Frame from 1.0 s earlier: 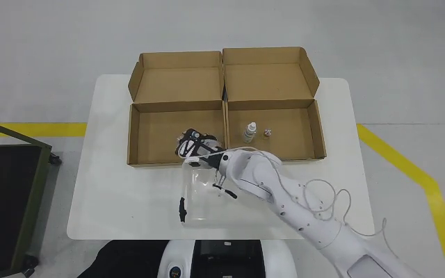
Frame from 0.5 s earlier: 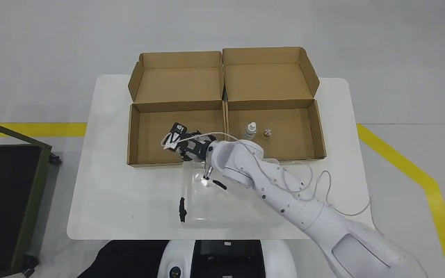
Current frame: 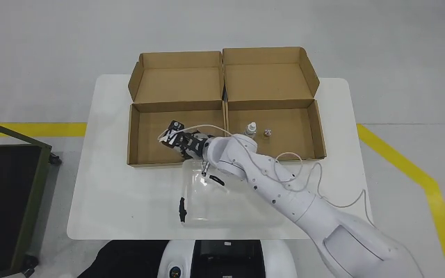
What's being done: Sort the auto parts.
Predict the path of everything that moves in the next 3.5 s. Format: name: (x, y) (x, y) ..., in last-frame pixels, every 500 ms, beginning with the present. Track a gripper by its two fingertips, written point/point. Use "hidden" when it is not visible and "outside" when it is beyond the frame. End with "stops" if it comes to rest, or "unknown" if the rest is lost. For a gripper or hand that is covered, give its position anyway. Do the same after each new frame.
robot's right gripper: (175, 146)/(181, 135) (175, 150)/(183, 135) (165, 147)/(177, 124) (185, 159)/(214, 115) (239, 160)/(276, 121) (290, 165)/(335, 136) (314, 169)/(362, 145) (314, 169)/(362, 145)

